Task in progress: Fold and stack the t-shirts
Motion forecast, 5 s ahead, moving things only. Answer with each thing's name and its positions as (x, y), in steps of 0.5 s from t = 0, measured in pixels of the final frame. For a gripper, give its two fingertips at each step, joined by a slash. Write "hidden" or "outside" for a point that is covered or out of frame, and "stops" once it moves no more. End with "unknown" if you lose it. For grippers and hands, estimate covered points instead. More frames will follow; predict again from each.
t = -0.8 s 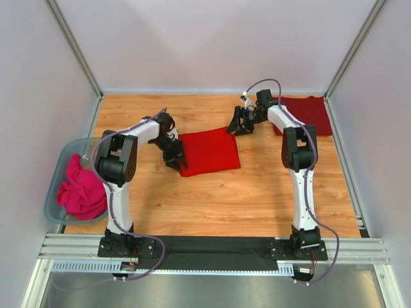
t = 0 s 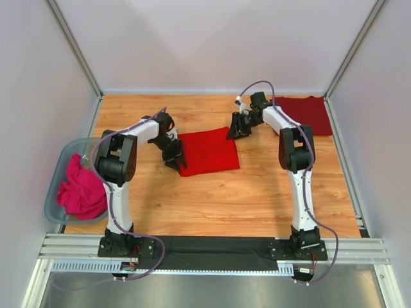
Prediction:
folded bright red t-shirt: (209, 151) (225, 149) (259, 140) (282, 132) (299, 120) (305, 116) stops
robot's left gripper: (180, 171)/(186, 168) (182, 161)/(188, 158) (182, 160)/(188, 157) (185, 158)/(191, 155) (187, 160)/(192, 157) (191, 158)/(197, 156) (190, 165)/(196, 163) (190, 166)/(196, 164) (190, 167)/(196, 164) (189, 169)/(195, 167) (188, 173)/(194, 171)
robot's right gripper: (227, 139)/(231, 140) (248, 137)/(248, 137) (288, 128)/(288, 128) (304, 114)/(304, 114) (320, 98)/(320, 98) (329, 106)/(329, 106) (325, 94)/(325, 94) (331, 104)/(332, 104) (324, 100)/(334, 106) (276, 113)/(289, 110) (276, 120)/(288, 114)

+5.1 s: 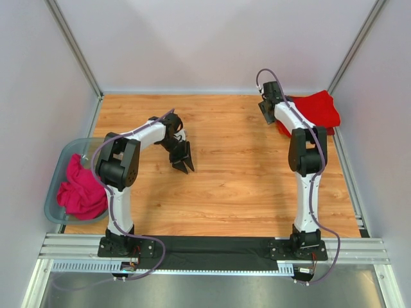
robot's left gripper: (188, 173)/(194, 171) (188, 173)/(193, 171) (189, 172)/(193, 170) (189, 172)/(194, 170) (190, 171)/(194, 169) (189, 171)/(194, 169) (191, 173)/(195, 171) (192, 173)/(196, 171) (196, 152)/(200, 150) (187, 133)/(193, 131) (167, 148)/(182, 147)
robot's right gripper: (276, 120)/(288, 114) (284, 110)/(286, 110) (287, 106)/(287, 106) (293, 104)/(293, 104) (296, 94)/(296, 94) (274, 101)/(283, 102) (300, 104)/(301, 104) (284, 121)/(284, 121) (283, 111)/(288, 113) (271, 138)/(292, 147) (281, 153)/(302, 164)

